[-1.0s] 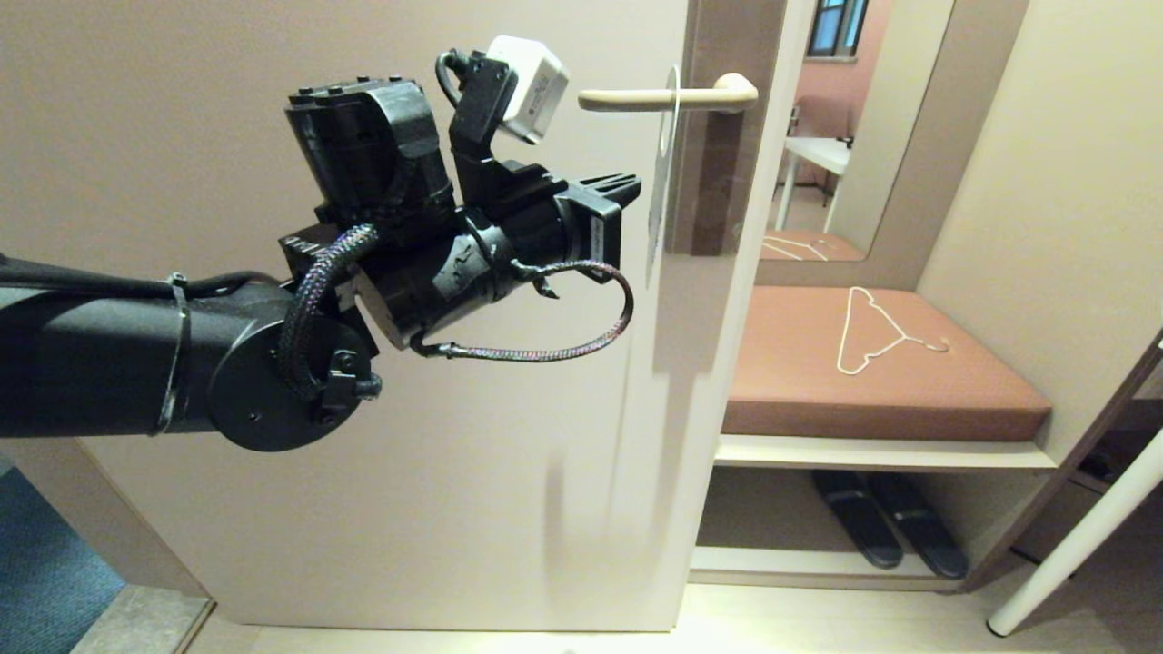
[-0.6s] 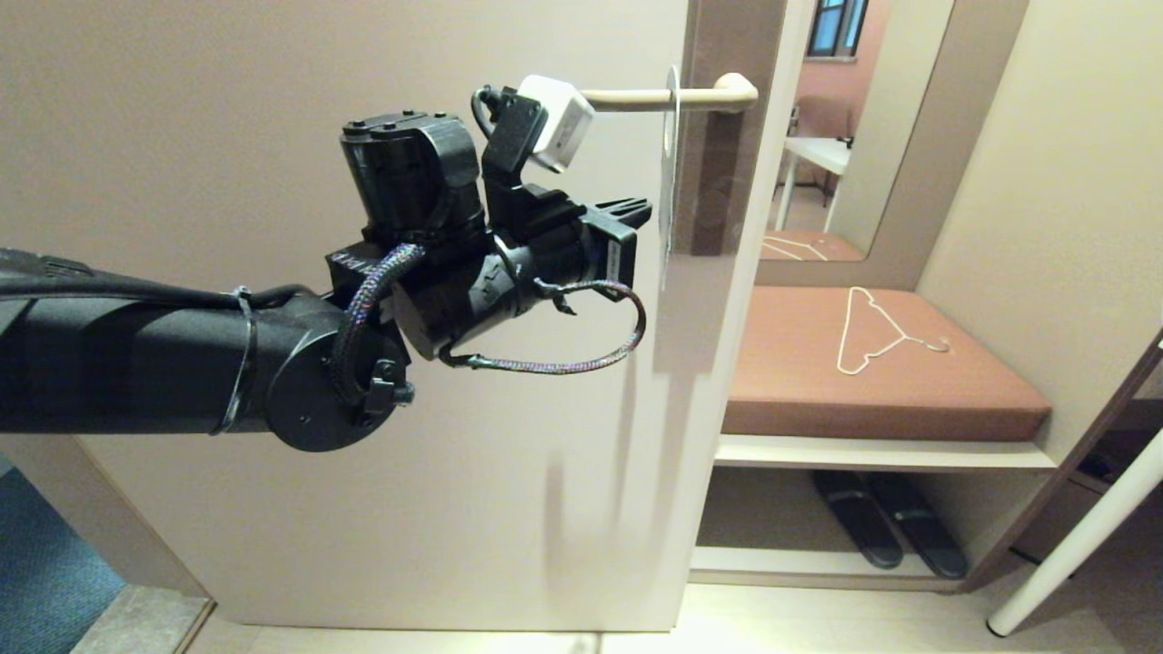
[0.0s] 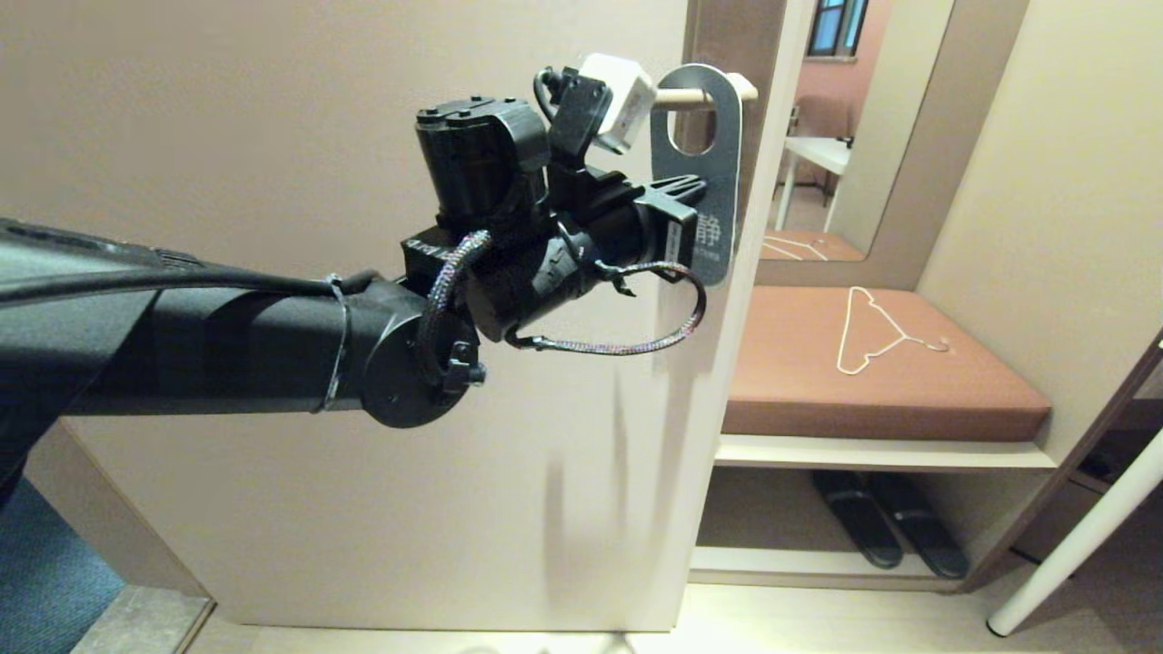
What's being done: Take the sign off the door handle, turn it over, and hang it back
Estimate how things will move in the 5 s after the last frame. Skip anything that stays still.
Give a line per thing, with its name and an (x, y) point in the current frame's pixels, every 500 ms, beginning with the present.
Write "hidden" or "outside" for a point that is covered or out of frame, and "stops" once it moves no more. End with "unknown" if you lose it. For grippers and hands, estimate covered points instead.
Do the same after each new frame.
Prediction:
blue do-not-disturb sign: (696, 176) (701, 173) (699, 175) (702, 176) (723, 173) (736, 171) stops
robot's left gripper: (679, 196) (704, 217) (673, 203) (680, 192) (708, 200) (735, 204) (721, 213) (699, 240) (572, 391) (298, 421) (171, 491)

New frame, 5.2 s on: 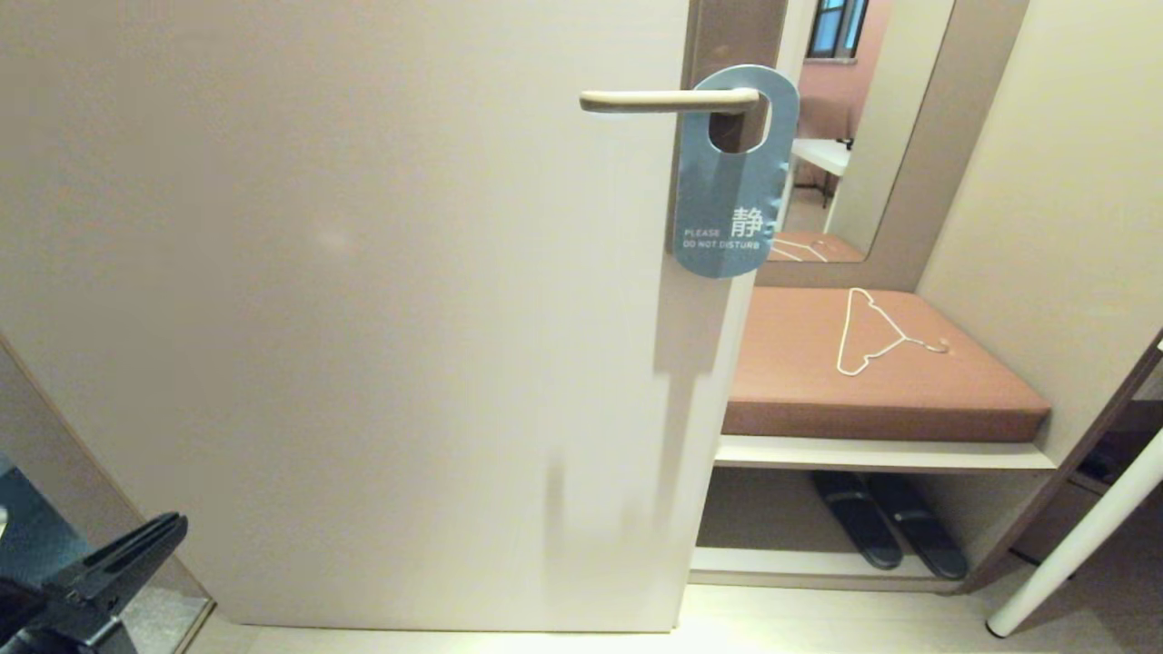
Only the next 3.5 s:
robot's left gripper: (141, 550) outside outside outside stops

